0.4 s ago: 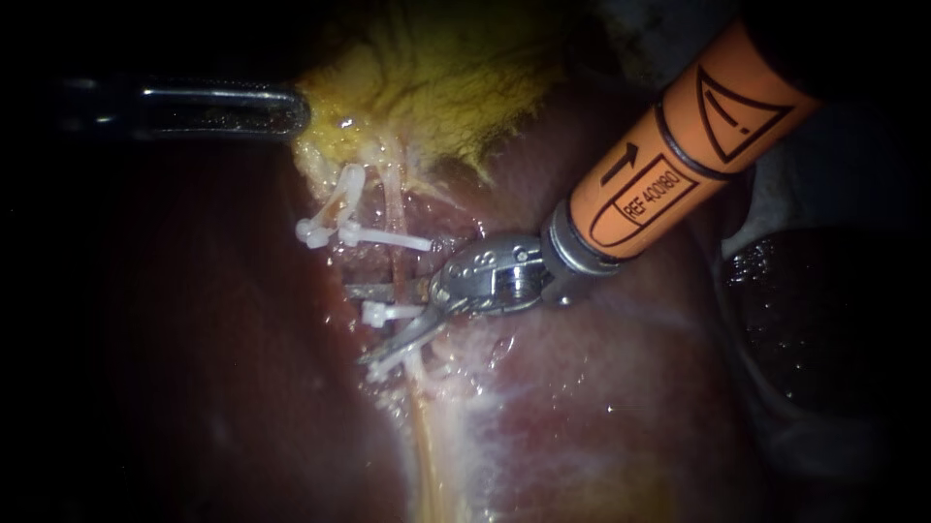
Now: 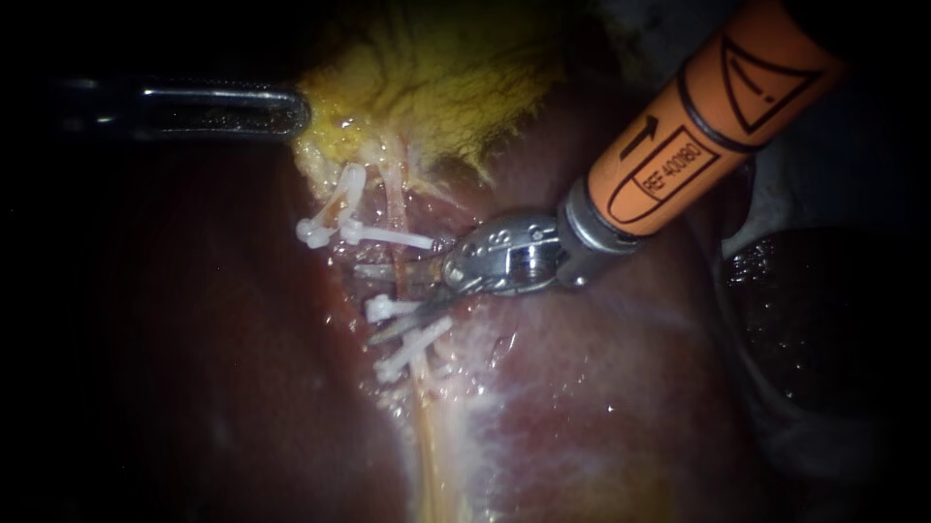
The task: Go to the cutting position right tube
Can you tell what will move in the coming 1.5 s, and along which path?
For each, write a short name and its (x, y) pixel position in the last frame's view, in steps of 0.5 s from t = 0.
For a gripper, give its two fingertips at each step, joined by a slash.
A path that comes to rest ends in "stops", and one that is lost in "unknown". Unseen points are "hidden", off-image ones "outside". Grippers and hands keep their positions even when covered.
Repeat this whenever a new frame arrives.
right gripper: (354, 270)/(368, 343) (345, 263)/(364, 322) (317, 273)/(350, 329) (308, 271)/(350, 327)

